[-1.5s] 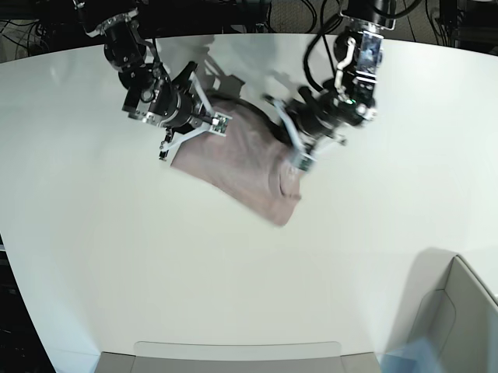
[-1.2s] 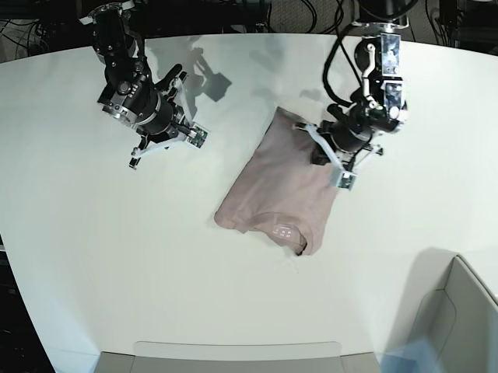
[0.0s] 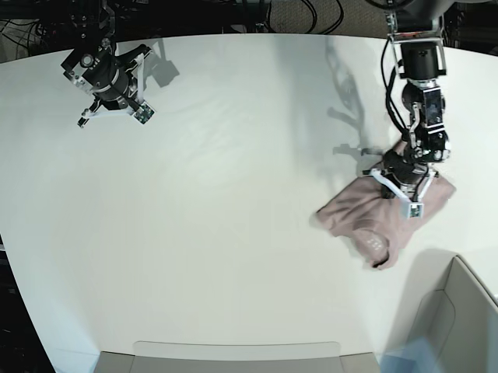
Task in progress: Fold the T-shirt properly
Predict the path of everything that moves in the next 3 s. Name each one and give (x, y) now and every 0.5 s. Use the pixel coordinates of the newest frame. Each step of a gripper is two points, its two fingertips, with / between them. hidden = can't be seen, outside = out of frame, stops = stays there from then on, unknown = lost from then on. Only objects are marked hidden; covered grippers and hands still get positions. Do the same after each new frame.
robot's left gripper: (367, 192)/(367, 192) (393, 201)/(392, 201) (409, 85)/(409, 85) outside outside outside (308, 4)/(308, 4)
robot's right gripper: (128, 105)/(128, 105) (141, 75)/(141, 75) outside outside outside outside (146, 8)/(146, 8)

